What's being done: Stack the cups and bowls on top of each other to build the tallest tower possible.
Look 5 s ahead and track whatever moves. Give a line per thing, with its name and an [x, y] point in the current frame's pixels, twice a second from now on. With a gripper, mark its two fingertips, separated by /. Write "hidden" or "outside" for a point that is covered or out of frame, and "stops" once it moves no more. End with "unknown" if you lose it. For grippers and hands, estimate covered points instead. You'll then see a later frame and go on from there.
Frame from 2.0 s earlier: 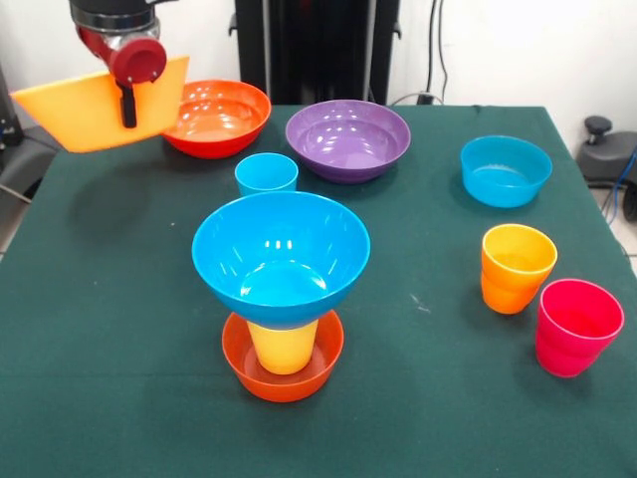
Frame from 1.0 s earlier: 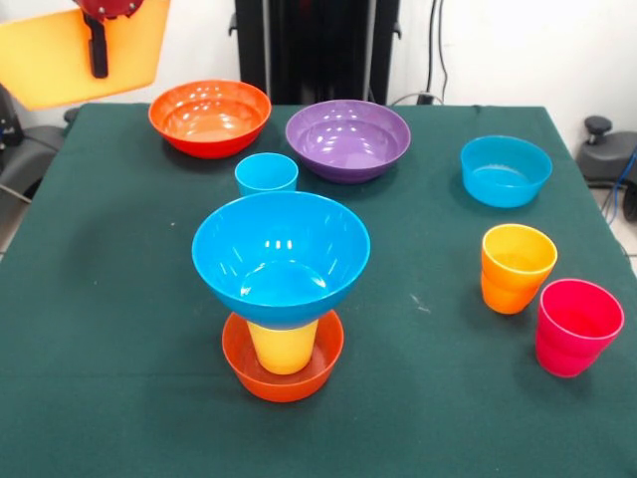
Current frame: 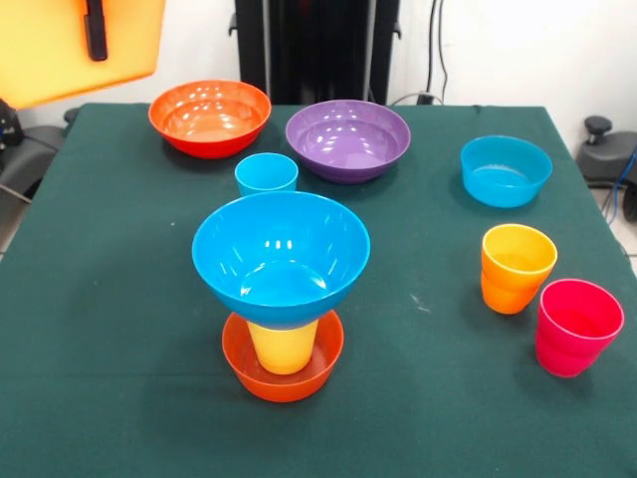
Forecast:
large orange bowl: [60, 36] [101, 23] [152, 27] [180, 50] [192, 57] [189, 57] [176, 52] [174, 47] [235, 76] [255, 98] [237, 72]
gripper: [90, 58]/[90, 58] [150, 35]/[150, 35] [212, 37]/[212, 37] [246, 54]/[246, 54] [268, 58]/[268, 58] [276, 57]/[276, 57] [264, 48]/[264, 48] [277, 34]/[277, 34] [344, 63]/[344, 63] [364, 92]/[364, 92] [343, 76]/[343, 76]

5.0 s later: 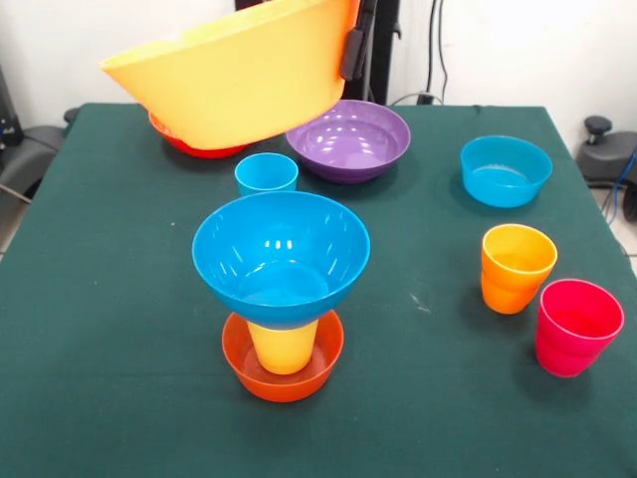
large orange bowl: [237, 72] [241, 76] [246, 101] [230, 125] [208, 133] [215, 125] [228, 134] [231, 159] [234, 164] [231, 158] [237, 152]
gripper: [343, 76]/[343, 76] [350, 79]/[350, 79] [359, 109]/[359, 109] [340, 145]/[340, 145] [314, 155]/[314, 155] [322, 151]/[322, 151] [334, 163]/[334, 163] [335, 191]/[335, 191] [333, 199]/[333, 199] [322, 190]/[322, 190] [334, 188]/[334, 188]

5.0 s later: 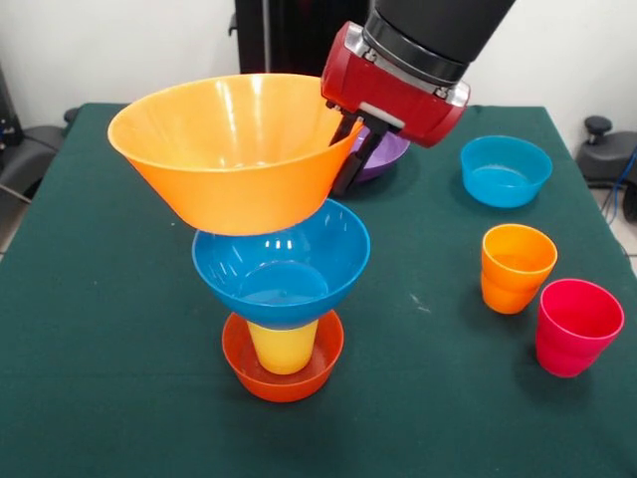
large orange bowl: [237, 152] [233, 164] [232, 159] [250, 145] [252, 132] [249, 129] [256, 149] [274, 183] [291, 195] [309, 188] [320, 189]
gripper: [334, 188]/[334, 188] [332, 203]/[332, 203] [331, 202]/[331, 202] [349, 189]/[349, 189] [347, 178]/[347, 178] [341, 178]/[341, 178] [346, 202]/[346, 202] [361, 239]/[361, 239] [378, 252]/[378, 252] [398, 246]/[398, 246] [412, 247]/[412, 247]

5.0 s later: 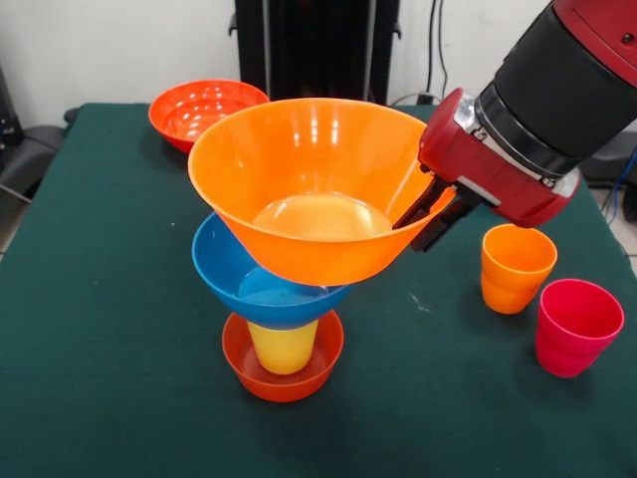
large orange bowl: [320, 189] [317, 188] [316, 187] [315, 186] [311, 182] [290, 169] [256, 162] [242, 162] [245, 163] [247, 165] [253, 167]
gripper: [412, 247]/[412, 247] [409, 247]/[409, 247] [408, 246]/[408, 246] [407, 246]/[407, 246] [405, 243]/[405, 243] [376, 224]/[376, 224] [340, 220]/[340, 220] [336, 221]/[336, 221] [339, 222]/[339, 222] [341, 223]/[341, 223] [347, 225]/[347, 225]

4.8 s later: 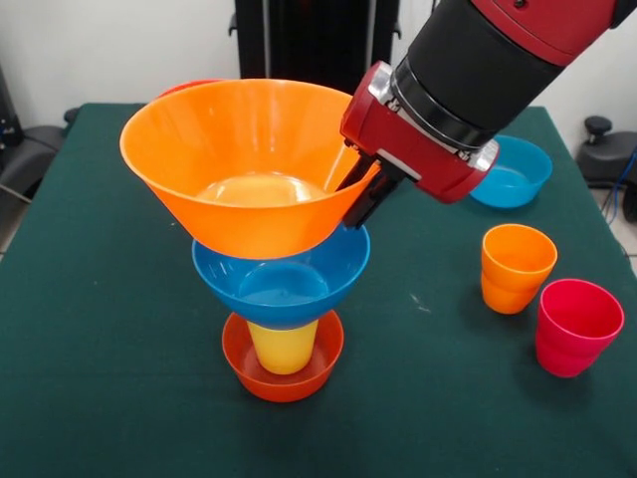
large orange bowl: [250, 166] [259, 168] [265, 171] [269, 191] [276, 206] [287, 215] [295, 217] [296, 215] [291, 214] [278, 207] [271, 203]
gripper: [344, 224]/[344, 224] [351, 225]/[351, 225] [358, 229]/[358, 229] [363, 249]/[363, 249] [368, 266]/[368, 266] [377, 273]/[377, 273] [383, 273]/[383, 273] [383, 271]/[383, 271] [380, 271]/[380, 271] [363, 265]/[363, 265] [358, 263]/[358, 263]

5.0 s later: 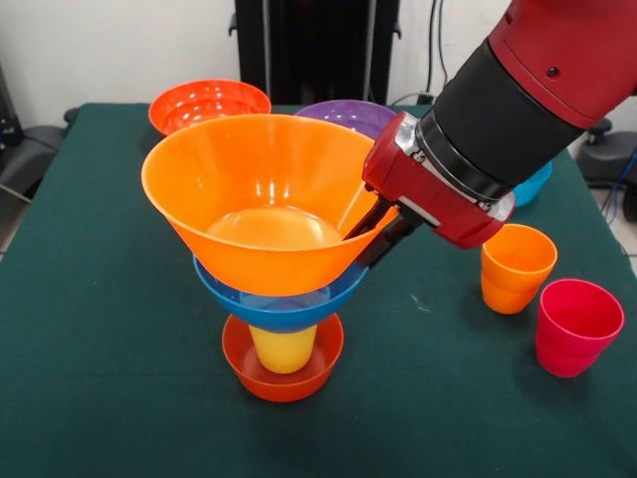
large orange bowl: [271, 203] [276, 204] [283, 205] [284, 207] [284, 217] stops
gripper: [357, 263]/[357, 263] [361, 263]/[361, 263] [370, 264]/[370, 264] [372, 264]/[372, 264] [383, 271]/[358, 255] [383, 275]/[342, 246] [379, 273]/[338, 245] [389, 270]/[347, 242] [406, 262]/[362, 233] [412, 247]/[367, 218] [423, 225]/[375, 193]

